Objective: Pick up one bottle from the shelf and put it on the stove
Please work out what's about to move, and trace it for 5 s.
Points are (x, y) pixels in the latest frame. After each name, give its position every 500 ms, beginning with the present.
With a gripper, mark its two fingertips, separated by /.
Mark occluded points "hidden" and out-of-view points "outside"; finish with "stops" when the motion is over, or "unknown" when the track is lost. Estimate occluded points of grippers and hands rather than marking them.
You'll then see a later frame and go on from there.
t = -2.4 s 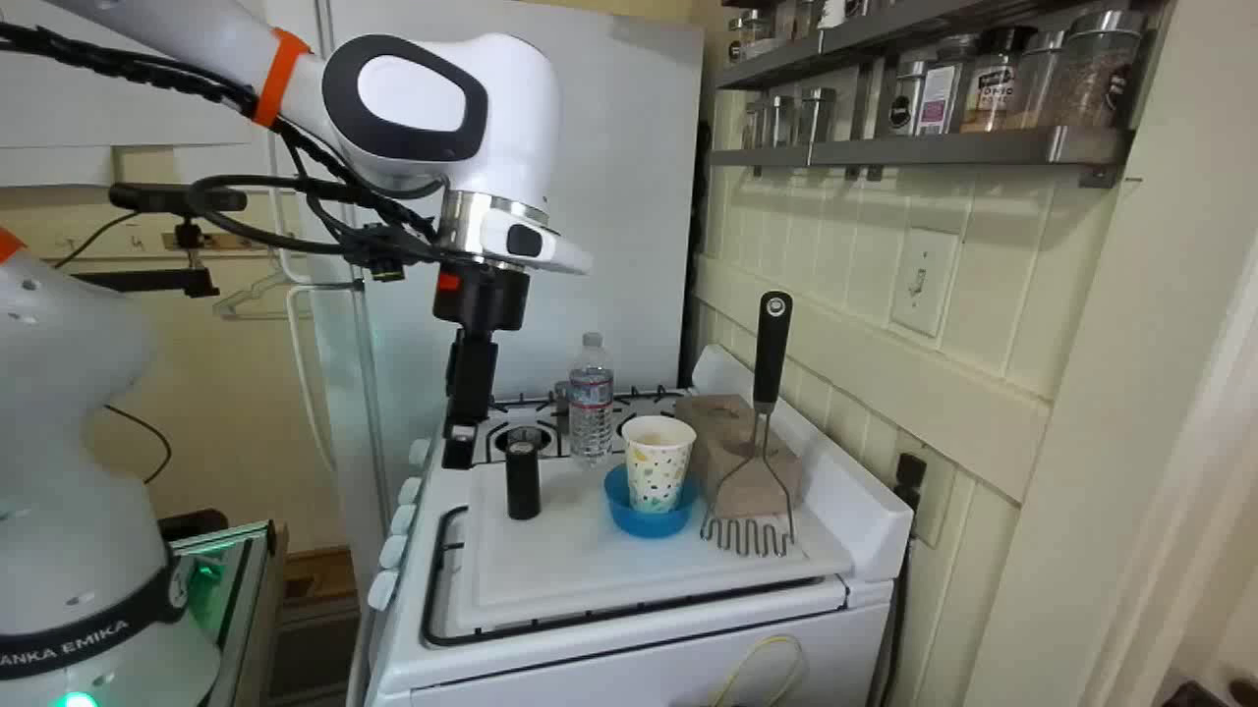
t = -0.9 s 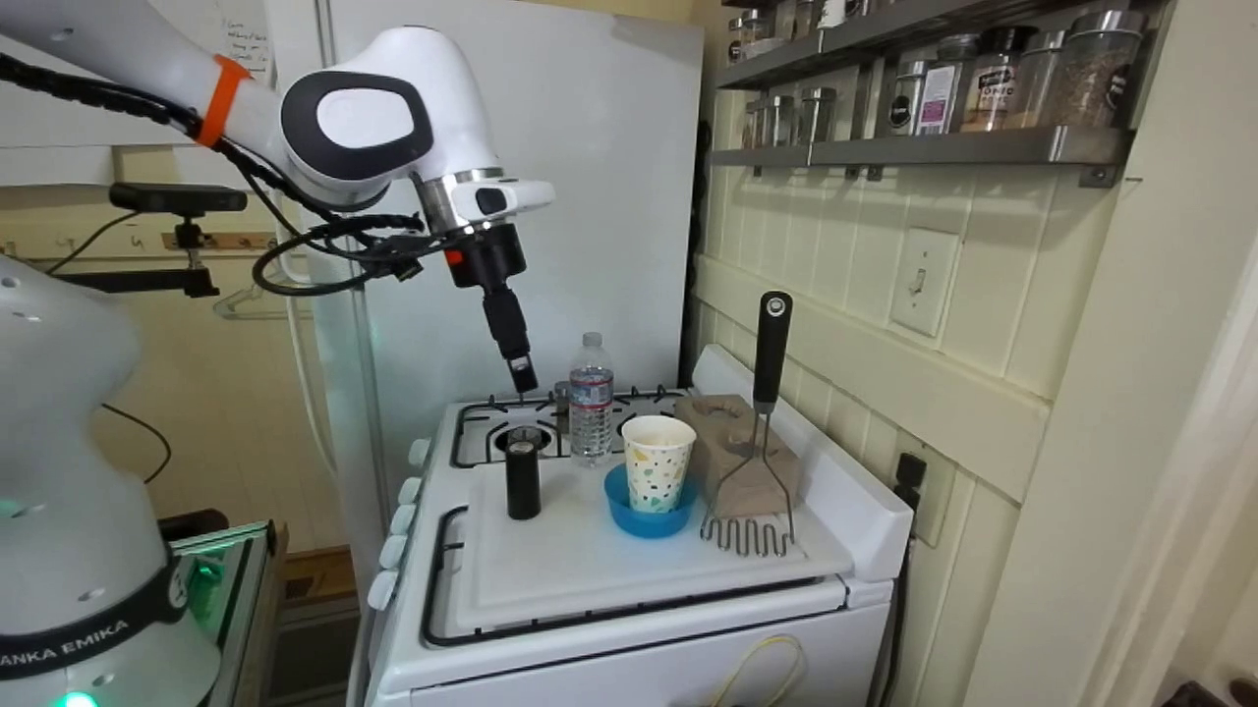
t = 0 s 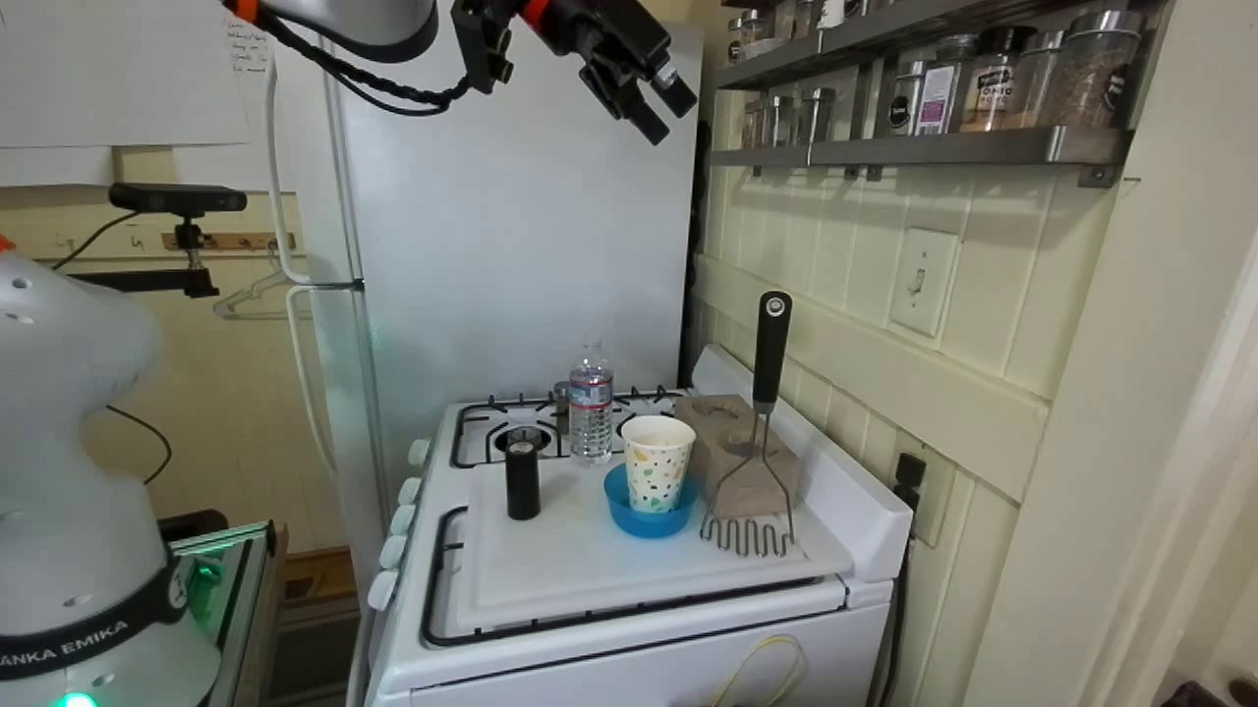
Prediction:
gripper: (691, 110)/(665, 140) (707, 107)/(679, 136) (752, 23)/(711, 55) (767, 42)/(725, 69) (767, 41)/(724, 68) (774, 100)/(727, 114) (788, 94)/(739, 112) (817, 89)/(765, 110) (823, 121)/(771, 142) stops

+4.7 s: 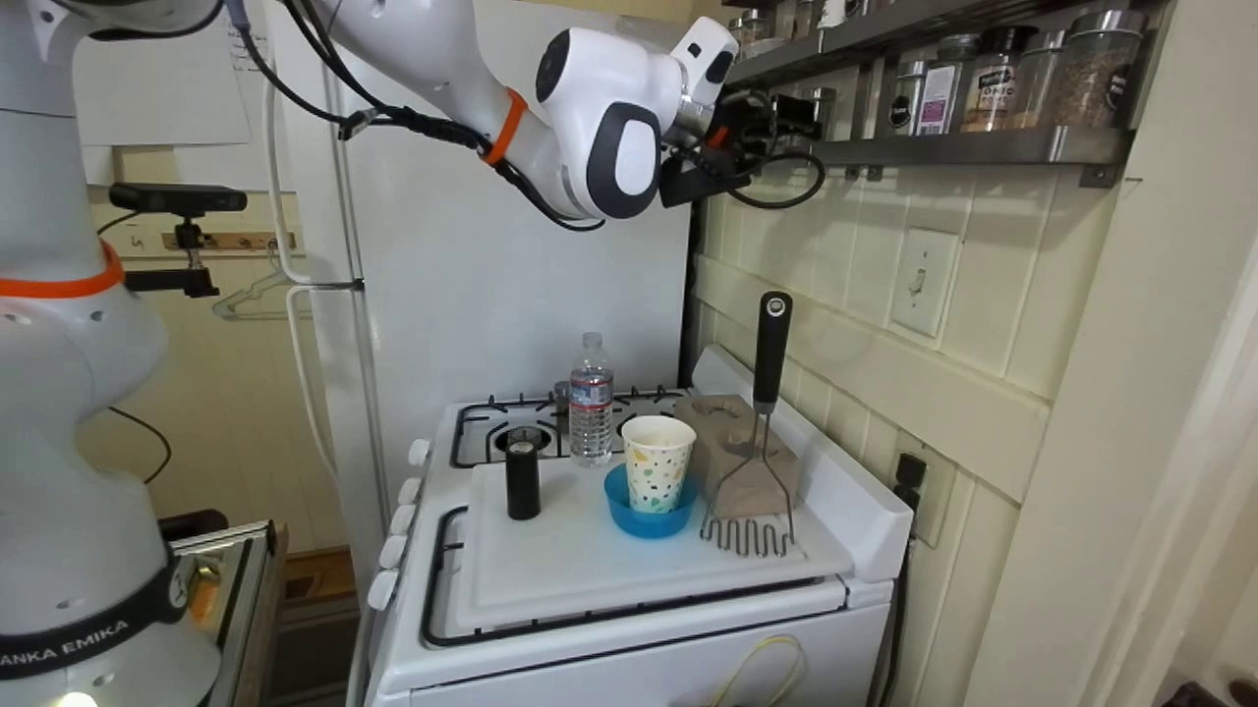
gripper: (815, 134)/(765, 152) (820, 119)/(770, 139) (826, 121)/(776, 139) (839, 117)/(789, 132) (828, 131)/(792, 141) (824, 131)/(798, 138) (823, 122)/(797, 131) (830, 119)/(805, 133) (823, 114)/(801, 136) (808, 110)/(788, 135) (808, 98)/(790, 126)

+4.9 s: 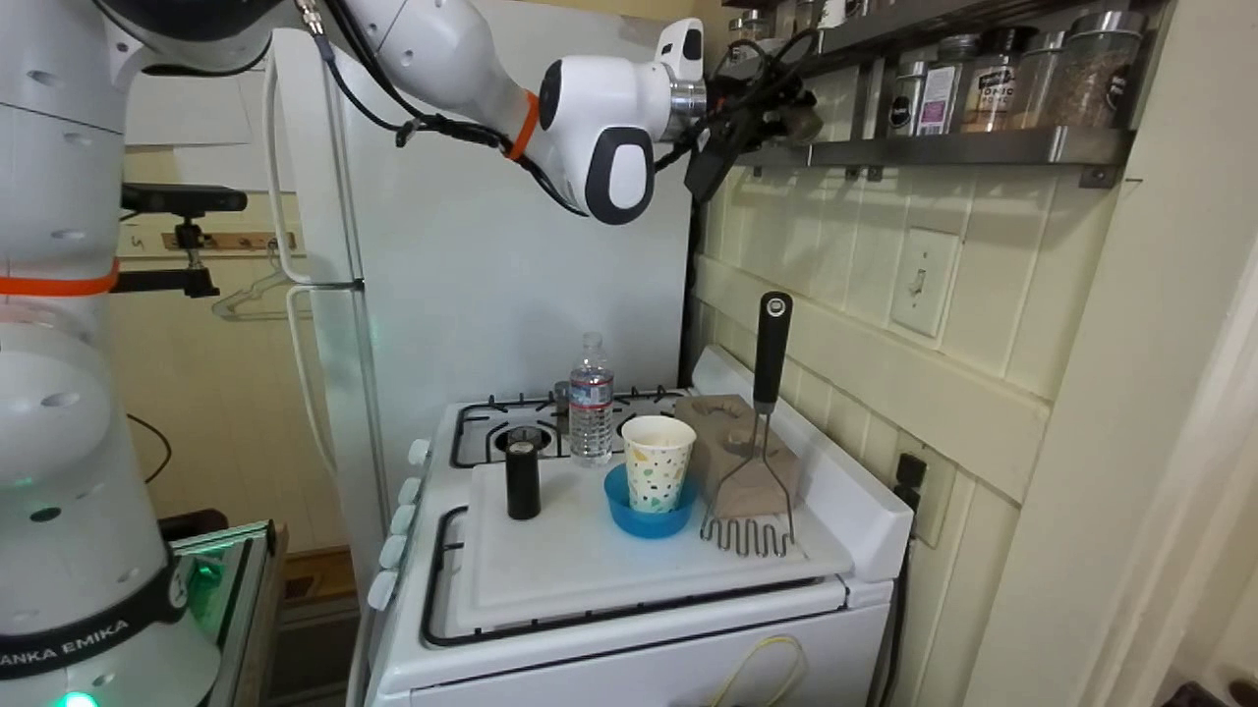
glass spice jar with silver lid: (794, 114) (792, 116) (786, 113) (768, 106) (733, 94) (692, 83) (692, 94) (665, 173) (641, 220) (644, 231) (633, 248)
gripper: (810, 100)/(791, 128) (807, 99)/(790, 129) (802, 96)/(786, 128) (784, 92)/(771, 125) (739, 77)/(736, 113) (692, 71)/(688, 102) (708, 89)/(701, 108) (676, 183)/(667, 182) (650, 237)/(642, 225) (654, 247)/(645, 236) (647, 261)/(637, 251)

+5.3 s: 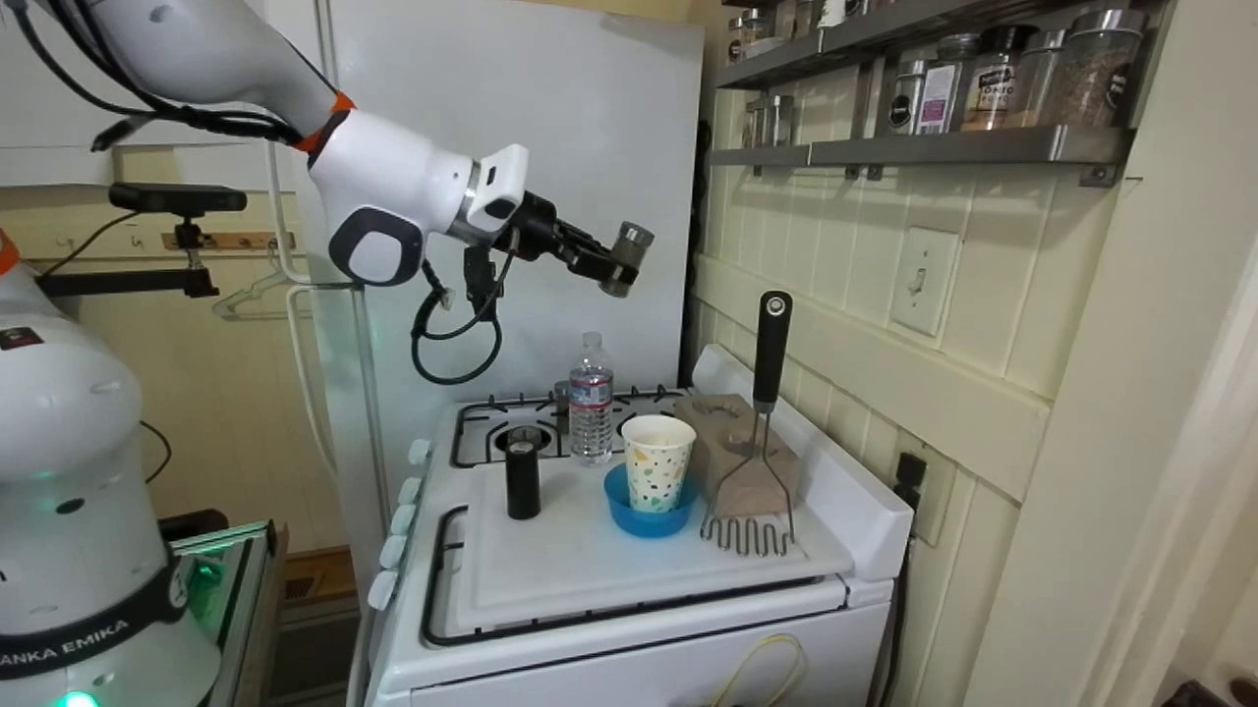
glass spice jar with silver lid: (625, 259) (636, 334) (647, 409) (624, 340) (576, 253) (576, 299) (578, 318) (582, 325) (583, 345) (583, 370) (578, 405)
gripper: (632, 277)/(620, 265) (637, 354)/(623, 339) (651, 426)/(634, 413) (630, 356)/(607, 353) (589, 267)/(567, 273) (588, 306)/(564, 306) (591, 341)/(566, 334) (591, 341)/(566, 334) (592, 351)/(568, 344) (592, 386)/(568, 377) (587, 421)/(564, 410)

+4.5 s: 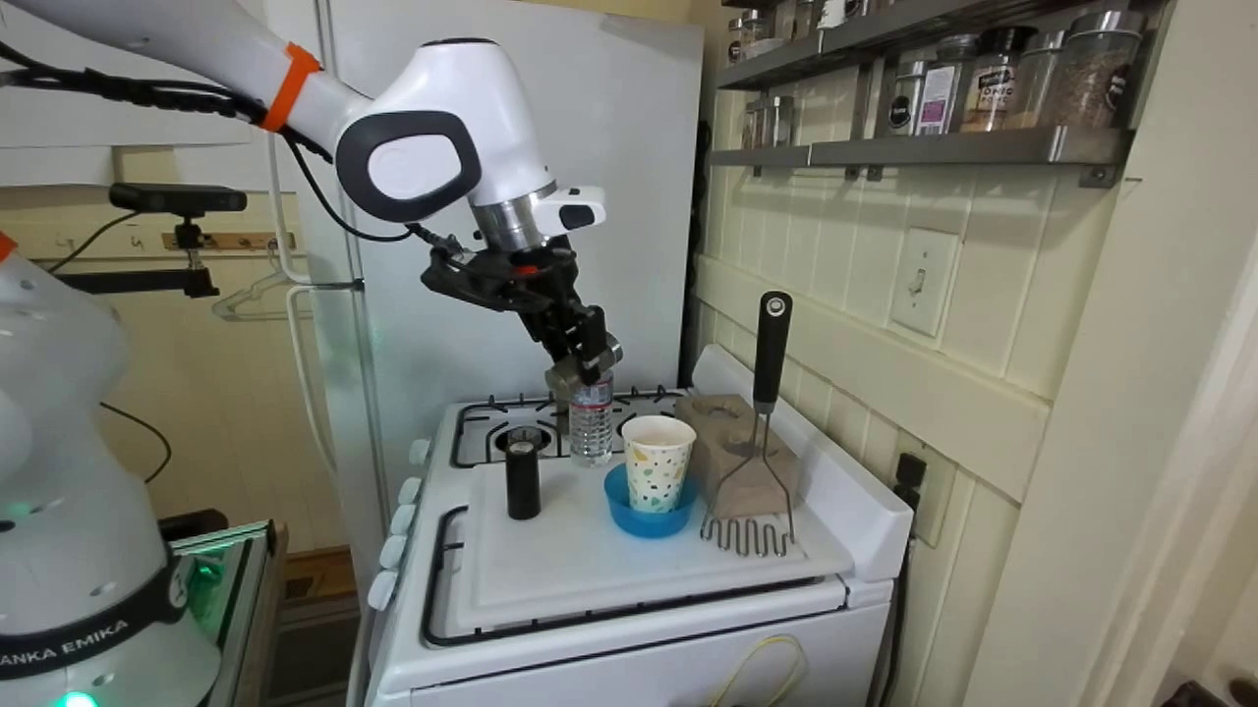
glass spice jar with silver lid: (584, 367) (578, 402) (585, 415) (593, 426) (598, 436) (591, 434) (587, 438) (584, 454) (582, 468) stops
gripper: (592, 383)/(568, 374) (587, 419)/(564, 408) (591, 441)/(569, 428) (608, 448)/(585, 437) (609, 451)/(585, 441) (602, 451)/(579, 441) (595, 457)/(574, 445) (590, 473)/(572, 459) (590, 486)/(573, 472) (592, 490)/(567, 468) (598, 476)/(566, 450)

